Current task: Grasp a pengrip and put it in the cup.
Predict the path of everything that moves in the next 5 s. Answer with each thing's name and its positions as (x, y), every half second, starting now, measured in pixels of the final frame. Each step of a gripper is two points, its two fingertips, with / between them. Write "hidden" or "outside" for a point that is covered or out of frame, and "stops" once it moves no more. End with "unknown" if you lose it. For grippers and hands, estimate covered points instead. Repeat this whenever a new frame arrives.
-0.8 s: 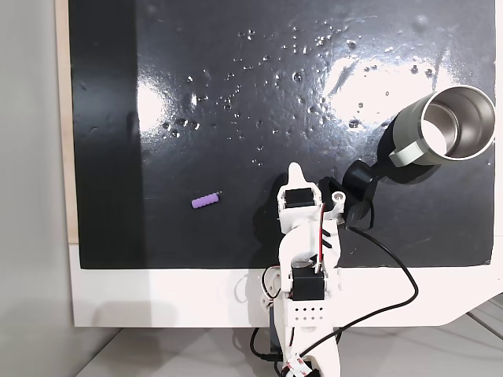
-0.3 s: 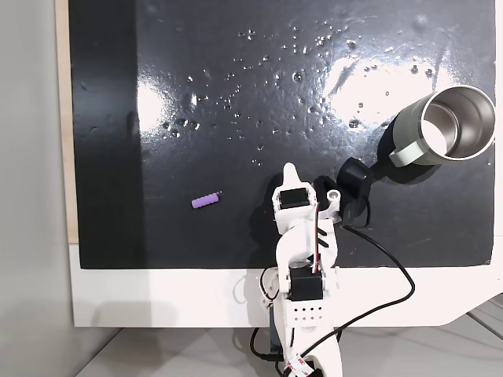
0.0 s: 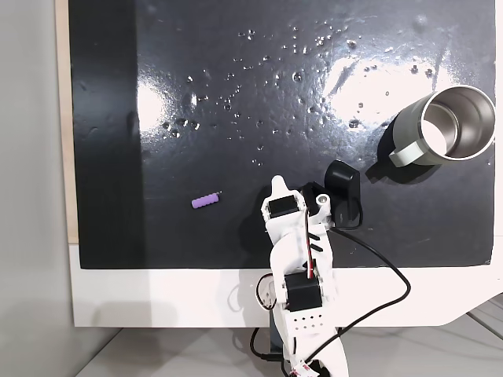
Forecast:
gripper: (284, 178)/(284, 178) (262, 169)/(262, 169) (235, 185)/(235, 185) (224, 199)/(223, 177) (212, 207)/(209, 183) (204, 208)/(201, 196) (213, 210)/(213, 209) (217, 194)/(217, 193) (316, 155)/(315, 154) (430, 144)/(430, 143) (469, 135)/(469, 134)

